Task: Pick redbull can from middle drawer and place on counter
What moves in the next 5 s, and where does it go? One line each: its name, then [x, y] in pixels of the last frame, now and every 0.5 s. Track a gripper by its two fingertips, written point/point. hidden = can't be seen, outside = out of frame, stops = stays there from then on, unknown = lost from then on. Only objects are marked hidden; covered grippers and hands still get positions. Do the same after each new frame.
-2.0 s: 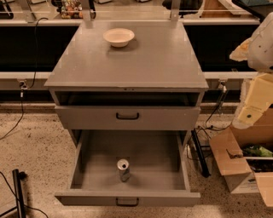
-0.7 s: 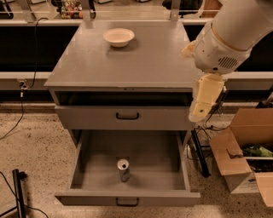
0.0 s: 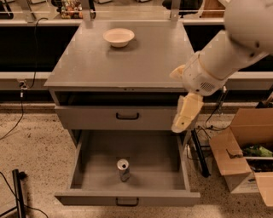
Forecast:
robot gripper with yellow fingers: [170, 76]/[174, 130] [162, 78]/[166, 130] [157, 81]/[158, 133] [147, 104]/[146, 156] [141, 108]/[136, 161] [141, 122]/[136, 172] [141, 132]/[136, 178] [140, 134]/[135, 180] [135, 136]/[131, 181] [130, 139]/[127, 183] [128, 142]/[122, 184]

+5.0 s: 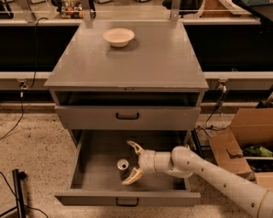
silver Red Bull can: [124, 170] [124, 170] [123, 169] [124, 166] [125, 163] [134, 160] [143, 155] [153, 144] [154, 141] [162, 124] [171, 105]
robot gripper with yellow fingers: [128, 142]/[122, 184] [127, 146]/[121, 181] [122, 154]/[119, 172] [122, 156]/[120, 169] [124, 153]/[122, 167] [132, 150]/[132, 164] [142, 144]/[142, 161] [151, 132]/[153, 149] [152, 128]/[154, 145] [158, 109]/[163, 126] [165, 87]/[173, 103]

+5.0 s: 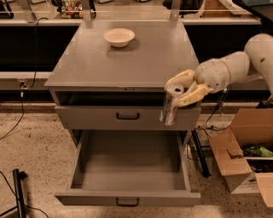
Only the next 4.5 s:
silver Red Bull can: [171, 105] [170, 85] [172, 65] [172, 58] [169, 57] [168, 54] [164, 53] [160, 56] [159, 57] [158, 58]
robot gripper with yellow fingers: [165, 87]/[173, 103] [165, 64]/[170, 79] [168, 46]/[171, 58] [169, 38]/[171, 51] [165, 37]/[167, 49] [164, 35]/[164, 47] [161, 35]/[160, 47] [157, 39]/[156, 50] [156, 40]/[154, 52] [155, 41]/[153, 53]

